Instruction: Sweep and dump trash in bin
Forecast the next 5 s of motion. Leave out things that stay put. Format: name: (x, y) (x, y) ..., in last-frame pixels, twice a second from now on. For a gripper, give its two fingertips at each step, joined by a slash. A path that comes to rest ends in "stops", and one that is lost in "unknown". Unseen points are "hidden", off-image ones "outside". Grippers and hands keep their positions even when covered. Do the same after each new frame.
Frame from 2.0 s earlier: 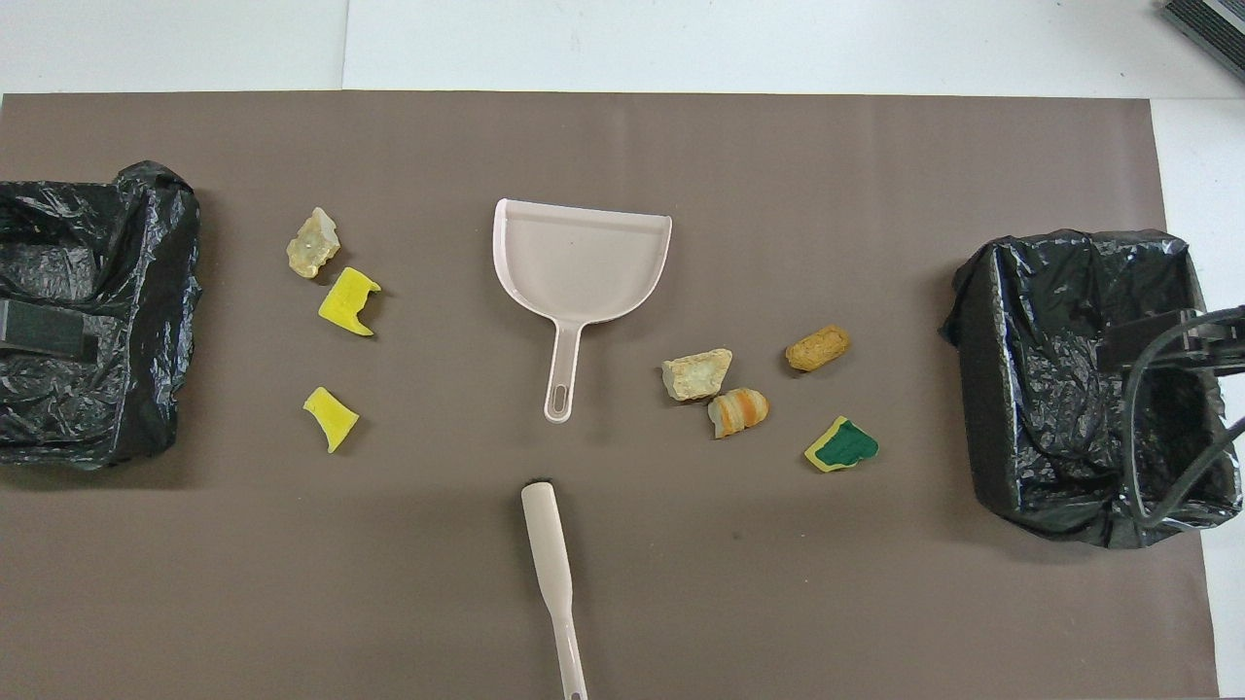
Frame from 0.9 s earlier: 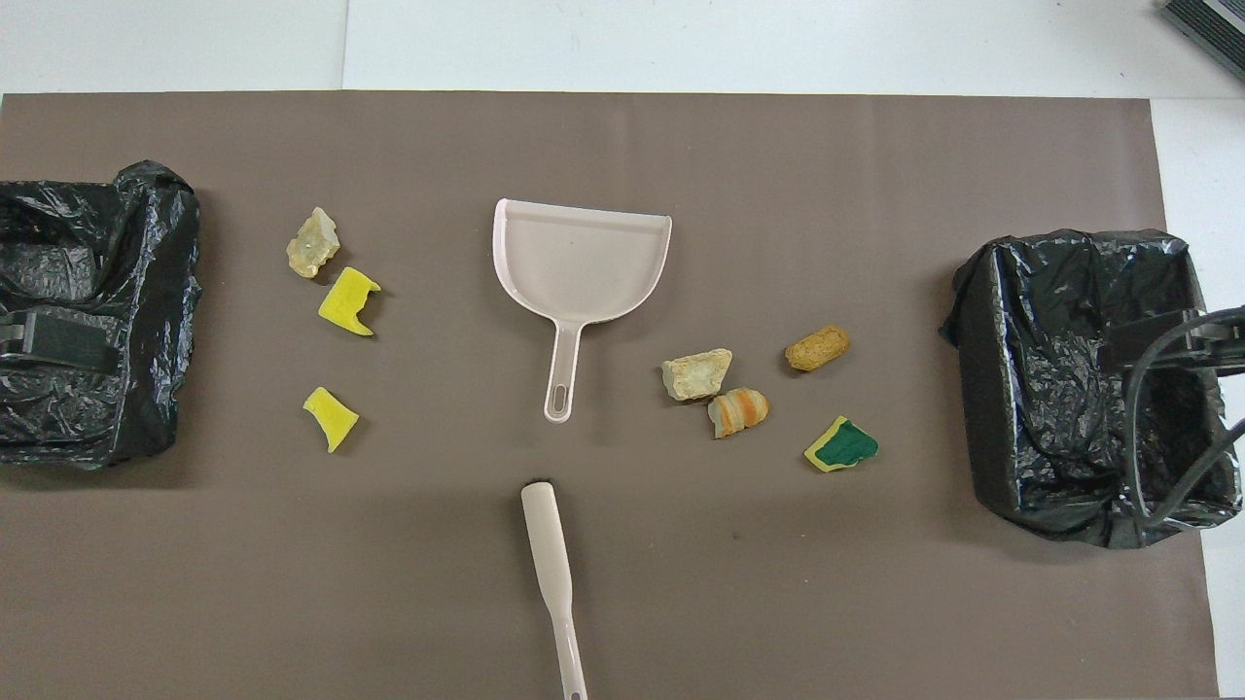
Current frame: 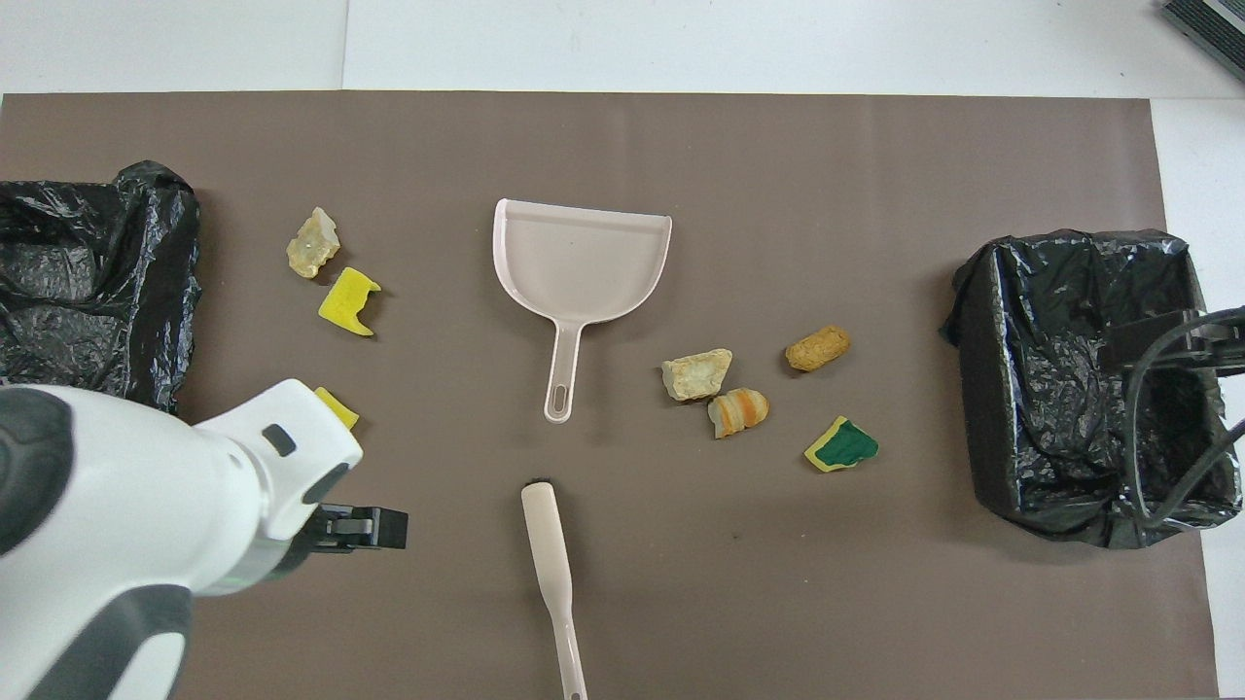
beige hand brush: (556, 591) (556, 591) (556, 591) (551, 588) (545, 586) (530, 570) (461, 490) (321, 387) (226, 323) (229, 283) (258, 323)
bread piece with pale and orange sides: (313, 243) (313, 243) (313, 243) (313, 243) (313, 243) (313, 243) (313, 243) (313, 243) (313, 243) (313, 243) (333, 266)
robot's left gripper: (386, 533)/(283, 533) (531, 589)/(442, 603) (594, 638)/(515, 651) (612, 649)/(537, 662) (583, 660)/(551, 664) (546, 647)/(525, 649) (476, 557)/(453, 559) (306, 461)/(282, 458) (198, 392)/(175, 385) (203, 337)/(181, 328) (214, 369)/(194, 358)
robot's right gripper: (1217, 363)/(1109, 359) (1217, 363)/(1109, 360) (1217, 363)/(1109, 360) (1217, 363)/(1109, 360) (1201, 363)/(1092, 362) (1191, 361)/(1083, 361) (1026, 304)/(929, 300) (784, 313)/(700, 296) (640, 362)/(566, 342) (607, 378)/(538, 366) (584, 378)/(560, 375)

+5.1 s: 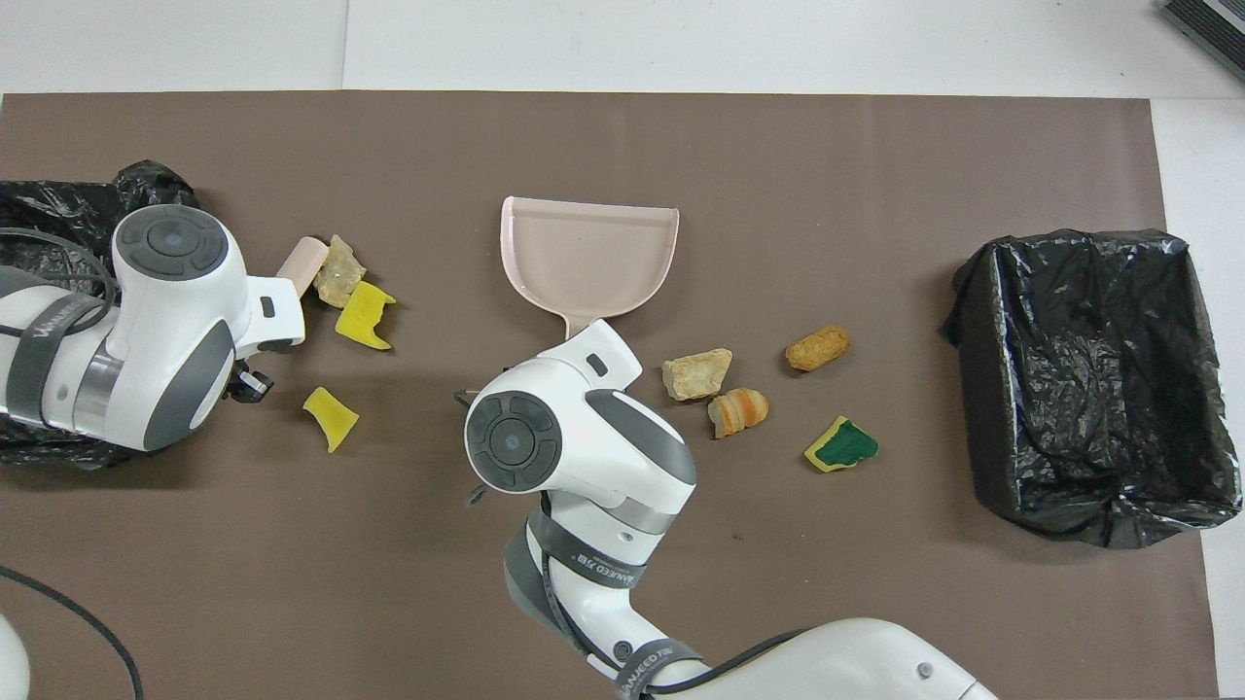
beige dustpan: (586, 278) (592, 275) (599, 270) (612, 285) (631, 353) (632, 385) (619, 383) (594, 385) stops
beige hand brush: (267, 336) (307, 375) (264, 357) (246, 380) (265, 441) (354, 438) (438, 443) (514, 424) (448, 379) (380, 338) (398, 358)
bread piece with pale and orange sides: (339, 272) (389, 316) (393, 323) (393, 323) (393, 323) (400, 321) (441, 313) (444, 317) (444, 317) (444, 317) (464, 337)
larger notched yellow sponge piece: (364, 315) (412, 363) (422, 373) (422, 373) (422, 373) (433, 376) (489, 389) (591, 391) (605, 392) stops
smaller yellow sponge piece: (331, 418) (347, 428) (350, 430) (350, 430) (353, 431) (381, 437) (475, 447) hidden hidden (502, 410) (502, 410)
robot's left gripper: (221, 387)/(201, 376) (286, 448)/(267, 438) (231, 419)/(208, 412) (246, 447)/(221, 448) (281, 507)/(257, 512) (360, 500)/(339, 502) (454, 508)/(433, 508) (534, 493)/(513, 492) (474, 451)/(453, 453) (358, 402)/(336, 398) (375, 412)/(355, 405)
robot's right gripper: (586, 375)/(562, 372) (608, 363)/(567, 360) (607, 351)/(583, 352) (651, 341)/(628, 353) (714, 361)/(702, 384) (729, 362)/(729, 387) (716, 363)/(716, 388) (692, 375)/(691, 398) stops

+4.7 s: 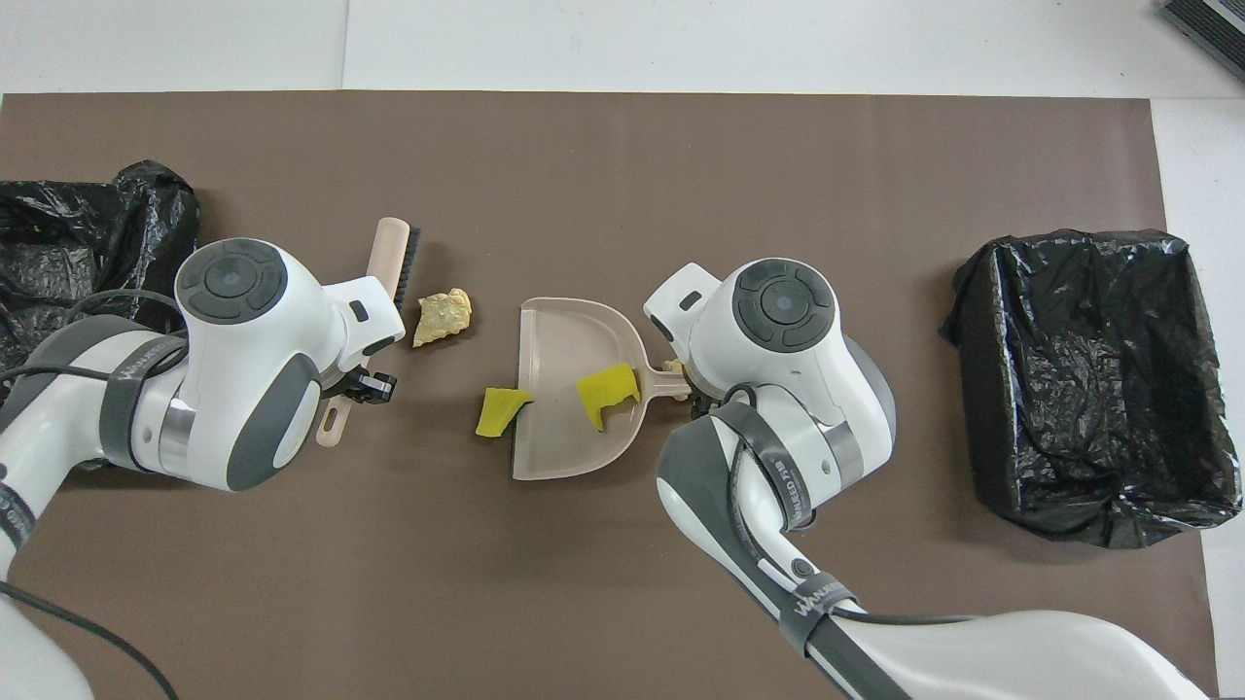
beige dustpan: (593, 387) (595, 387) (595, 387) (595, 387) (597, 387) (607, 377) (655, 340) (756, 310) (907, 301) (1095, 320) (1189, 354)
beige hand brush: (368, 323) (425, 391) (478, 425) (510, 425) (504, 401) (434, 361) (375, 360) (440, 412) (522, 465) (542, 496) (549, 504)
bread piece with pale and orange sides: (444, 317) (482, 356) (518, 370) (550, 372) (567, 373) (572, 364) (615, 328) (710, 301) (856, 295) (1033, 313) (1119, 343)
larger notched yellow sponge piece: (607, 393) (611, 393) (611, 393) (614, 392) (617, 390) (627, 379) (672, 343) (770, 314) (922, 303) (1106, 319) (1197, 349)
smaller yellow sponge piece: (502, 410) (502, 410) (534, 429) (563, 425) (575, 420) (570, 414) (610, 383) (710, 358) (863, 351) (1044, 369) (1134, 401)
robot's left gripper: (358, 391)/(338, 385) (415, 457)/(395, 452) (499, 501)/(478, 503) (542, 498)/(522, 501) (529, 470)/(508, 473) (460, 426)/(437, 429) (382, 428)/(358, 430) (443, 485)/(420, 485) (543, 536)/(521, 536) (551, 568)/(530, 569) (562, 573)/(541, 574)
robot's right gripper: (697, 371)/(697, 395) (699, 369)/(700, 393) (700, 369)/(700, 392) (700, 369)/(701, 392) (701, 368)/(702, 392) (705, 364)/(706, 388) (765, 320)/(765, 346) (864, 282)/(867, 309) (1037, 264)/(1043, 292) outside outside

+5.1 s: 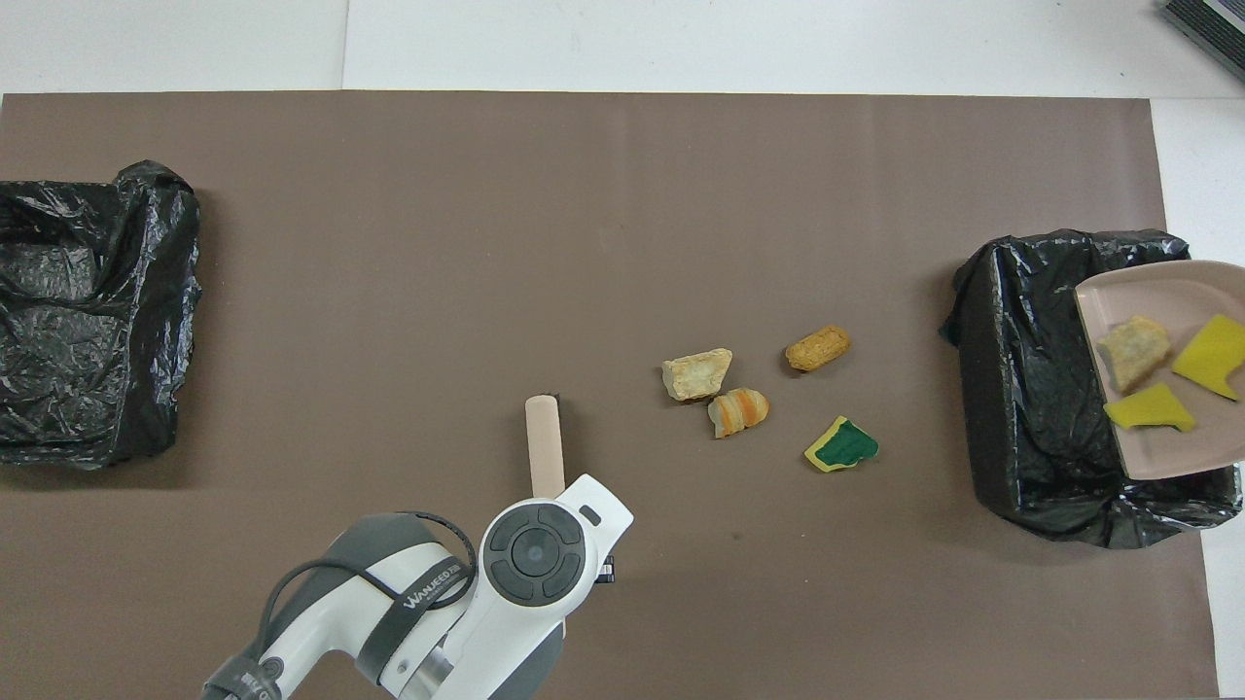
beige dustpan: (1206, 362) (1238, 381) (1238, 363) (1243, 351) (1164, 331) (996, 278) (823, 251) (698, 259) (588, 262) (568, 261) (568, 261)
bread piece with pale and orange sides: (1134, 350) (1063, 371) (1047, 379) (1047, 379) hidden (1047, 379) hidden (1047, 379) stops
larger notched yellow sponge piece: (1214, 356) (1203, 374) (1188, 357) (1139, 356) hidden (1130, 356) hidden (1130, 356) stops
smaller yellow sponge piece: (1150, 408) (1137, 431) (1134, 444) (1134, 445) (1134, 445) hidden (1134, 445) stops
robot's left gripper: (562, 573)/(541, 574) (563, 578)/(540, 580) (583, 547)/(511, 556) (495, 426)/(419, 446) (335, 388)/(254, 401) (225, 388)/(133, 393) (146, 377)/(36, 381) (121, 381)/(3, 383) (89, 380)/outside (89, 381)/outside (94, 349)/outside
robot's right gripper: outside outside outside outside outside (1151, 288)/(1141, 318) (925, 317)/(902, 337) (734, 348)/(708, 354) (583, 350)/(559, 348) (581, 334)/(536, 331) (581, 413)/(502, 408)

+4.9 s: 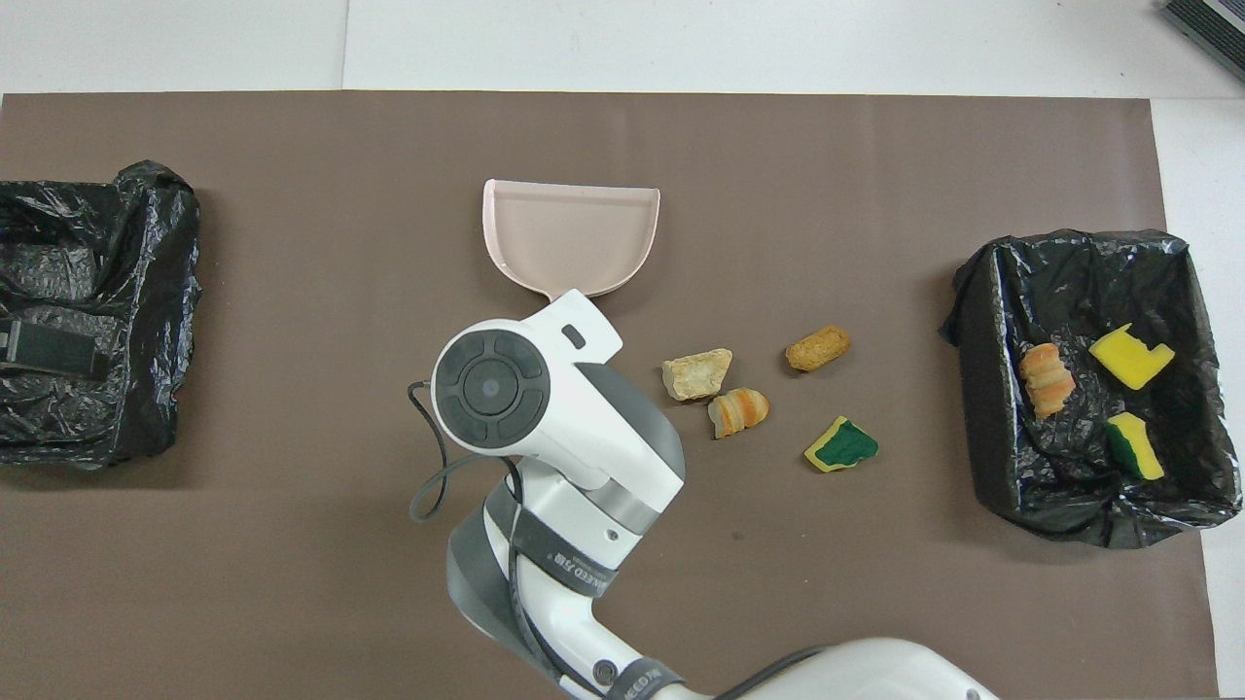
beige hand brush: (552, 511) (552, 511) (552, 511) (553, 511) (557, 510) (598, 501) (726, 472) (873, 454) (950, 498) (925, 490) (839, 476)
green and yellow sponge piece: (840, 445) (840, 445) (840, 445) (840, 445) (840, 445) (840, 445) (840, 445) (840, 445) (840, 445) (840, 445) (786, 452)
robot's left gripper: (91, 366)/outside (132, 295)/(21, 295) (171, 255)/(67, 252) (191, 250)/(87, 244) (191, 250)/(87, 245) (194, 246)/(90, 241) (362, 247)/(269, 241) (538, 290)/(459, 279) (589, 347)/(517, 331) (609, 369)/(539, 355) (583, 362)/(558, 357)
robot's right gripper: (578, 388)/(499, 383) (586, 499)/(507, 493) (593, 583)/(516, 582) (585, 581)/(533, 581) (574, 580)/(541, 579) (594, 569)/(573, 568) (730, 551)/(706, 550) (911, 525)/(886, 525) (990, 575)/(967, 576) (948, 557)/(926, 556) (847, 541)/(827, 537)

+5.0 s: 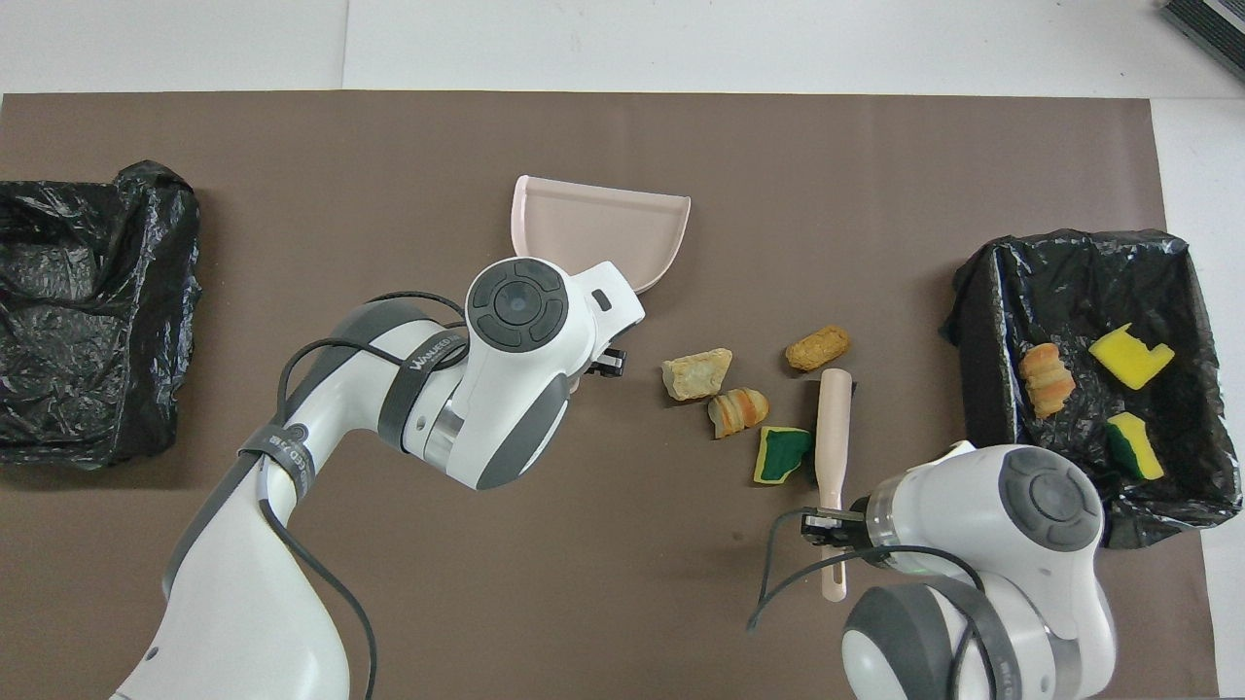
beige dustpan: (591, 257) (529, 256) (464, 258) (419, 343) (443, 351) (480, 366) (490, 369) (490, 369) (490, 369) (507, 374) (528, 384)
beige hand brush: (833, 474) (858, 441) (888, 407) (903, 396) (818, 416) (811, 421) (804, 460) (786, 481) (747, 470) (720, 451) (727, 460)
pale bread chunk: (696, 373) (696, 373) (696, 373) (695, 373) (682, 373) (667, 370) (663, 369) (663, 369) (663, 369) (648, 360) (644, 358)
golden brown nugget: (817, 348) (816, 347) (815, 346) (806, 348) (745, 360) (720, 358) (714, 358) (714, 358) (714, 358) (698, 347) (694, 344)
orange striped croissant piece: (737, 410) (737, 410) (737, 410) (737, 410) (737, 410) (728, 410) (726, 410) (726, 410) (710, 405) (689, 390) (685, 387)
green and yellow sponge piece: (782, 453) (768, 456) (755, 459) (755, 459) (754, 459) (750, 462) (749, 463) (741, 464) (708, 458) (678, 441) (673, 439)
robot's left gripper: (581, 361)/(557, 356) (513, 338)/(489, 330) (397, 331)/(377, 315) (296, 420)/(284, 397) (328, 413)/(318, 390) (372, 434)/(364, 414) (381, 441)/(361, 390) (391, 444)/(363, 377) (403, 439)/(381, 386) (409, 423)/(401, 401) (435, 432)/(428, 409)
robot's right gripper: (838, 540)/(818, 536) (801, 524)/(780, 520) (914, 476)/(891, 478) (940, 456)/(919, 460) (841, 477)/(823, 483) (832, 482)/(813, 486) (820, 524)/(800, 523) (789, 554)/(768, 551) (737, 537)/(718, 531) (706, 512)/(687, 505) (719, 528)/(699, 521)

